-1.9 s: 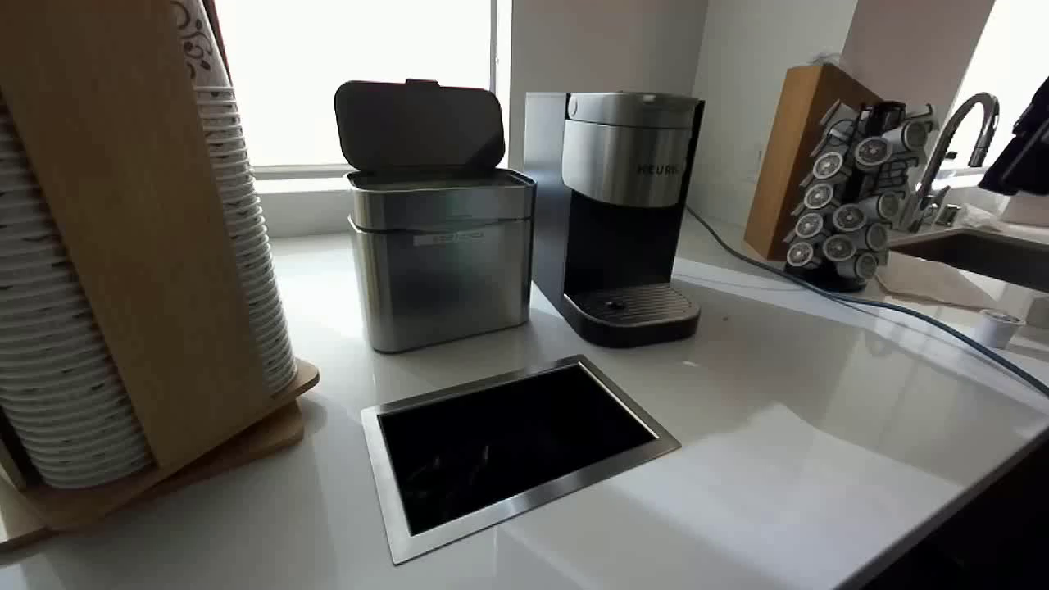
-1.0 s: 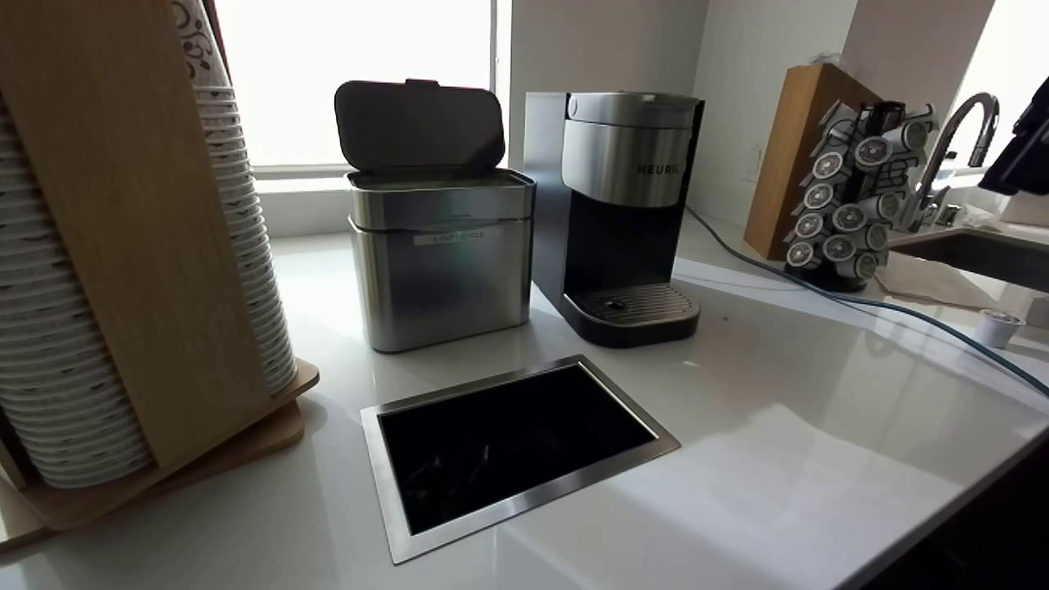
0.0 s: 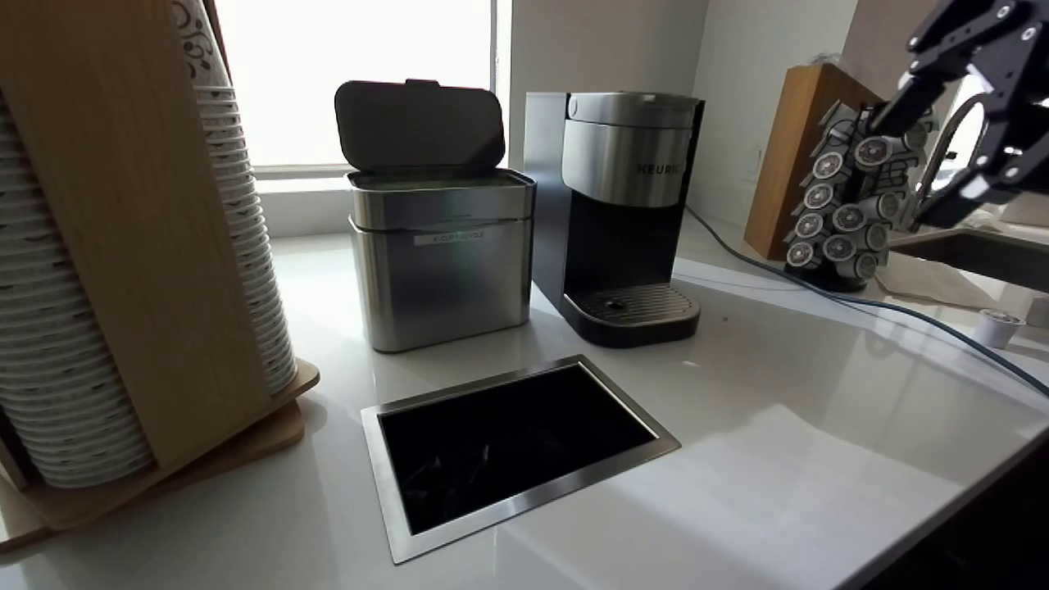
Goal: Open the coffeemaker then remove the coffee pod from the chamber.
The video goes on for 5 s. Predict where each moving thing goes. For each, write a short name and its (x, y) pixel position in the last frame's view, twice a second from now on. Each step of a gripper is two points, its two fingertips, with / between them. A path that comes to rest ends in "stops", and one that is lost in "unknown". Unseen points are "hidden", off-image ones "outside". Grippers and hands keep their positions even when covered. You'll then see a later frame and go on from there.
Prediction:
gripper: (878, 134)/(922, 215) (785, 92)/(811, 170) (782, 89)/(809, 166) (786, 84)/(809, 162) (786, 16)/(774, 103) (743, 37)/(733, 119) (726, 18)/(721, 103) (703, 19)/(699, 105) (679, 38)/(673, 119) (672, 39)/(664, 116) (681, 18)/(669, 98)

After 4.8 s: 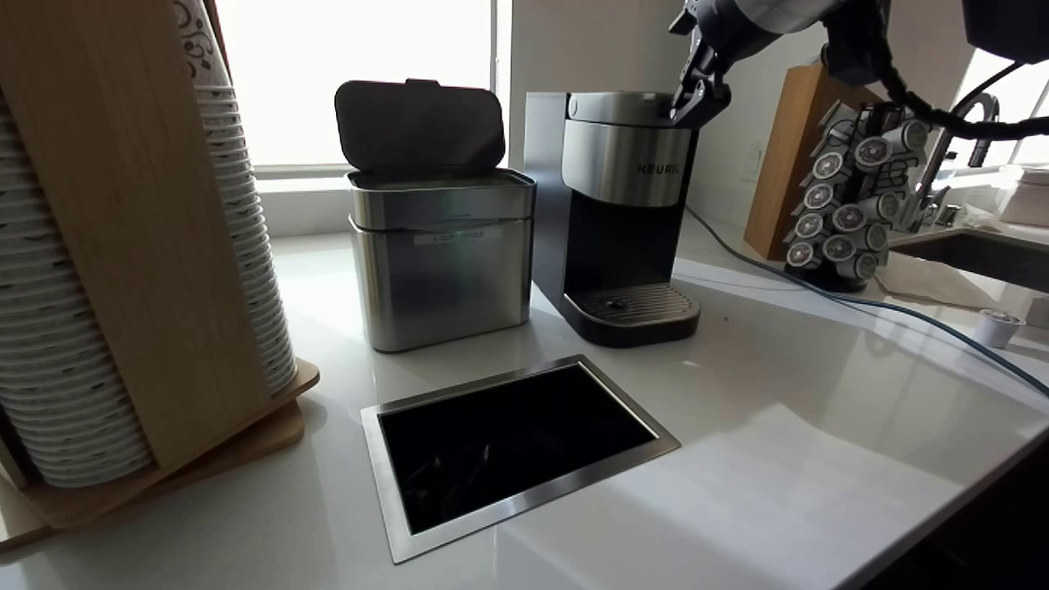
coffeemaker lid with silver handle: (631, 108) (634, 84) (630, 72) (624, 67) (617, 61) stops
gripper: (674, 34)/(665, 111) outside/(686, 63) outside/(704, 20) outside outside/(732, 42) (793, 51)/(740, 77) (793, 55)/(743, 52) (789, 80)/(728, 73) (765, 83)/(703, 72) (733, 72)/(667, 54) (691, 92)/(628, 77)

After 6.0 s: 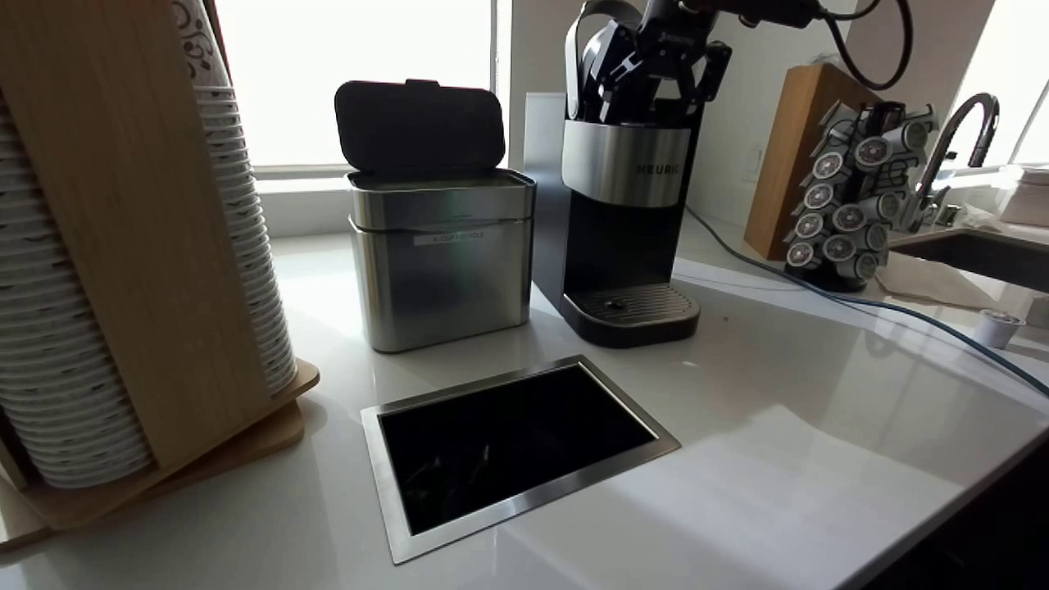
gripper: (668, 133)/(607, 124) (659, 122)/(609, 114) (655, 120)/(604, 113) (658, 124)/(606, 119) (660, 125)/(610, 121) (665, 128)/(616, 125) (662, 125)/(617, 122) (645, 124)/(626, 123) (656, 117)/(618, 113) (678, 111)/(614, 107) (689, 121)/(624, 120)

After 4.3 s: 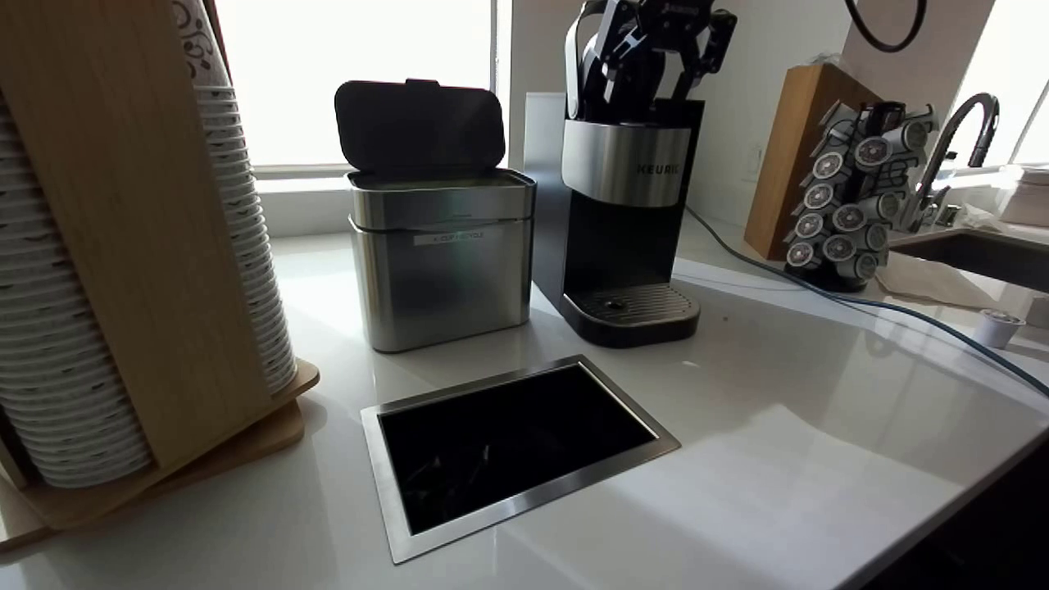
gripper: (672, 108)/(612, 104) (688, 118)/(622, 117) (683, 125)/(622, 123) (670, 124)/(616, 122) (660, 122)/(608, 119) (668, 123)/(616, 123) (669, 128)/(617, 128) (643, 123)/(623, 123) (636, 112)/(635, 112) (652, 108)/(628, 107) (687, 100)/(622, 96)

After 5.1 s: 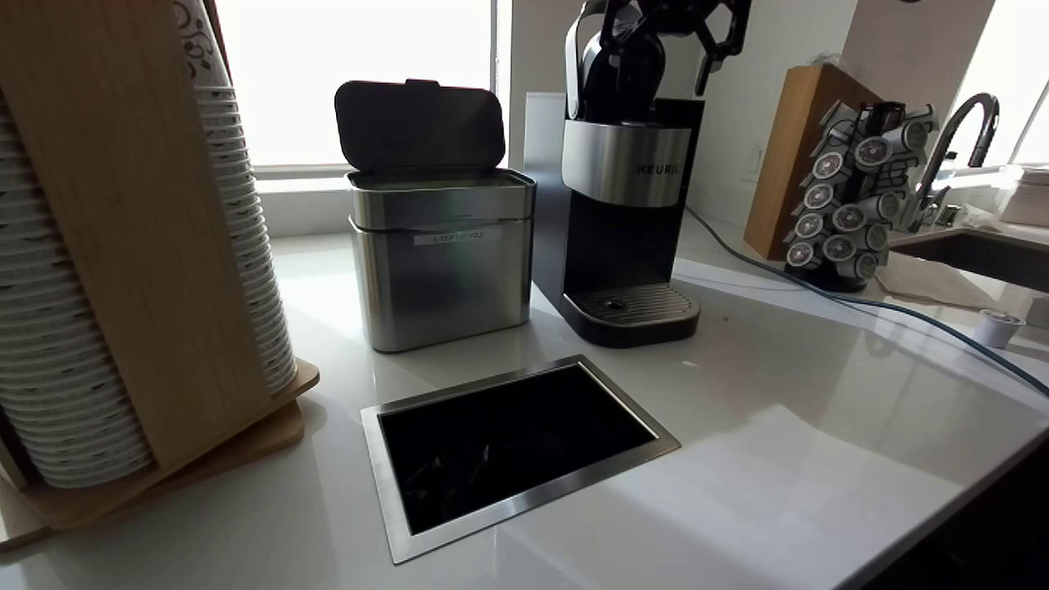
gripper: (695, 95)/(623, 90) (681, 106)/(608, 99) (670, 125)/(602, 118) (661, 121)/(608, 114) (657, 124)/(611, 119) (656, 125)/(610, 119) (656, 125)/(608, 119) (668, 129)/(610, 124) (666, 132)/(619, 128) (666, 131)/(620, 127) (670, 109)/(624, 103)

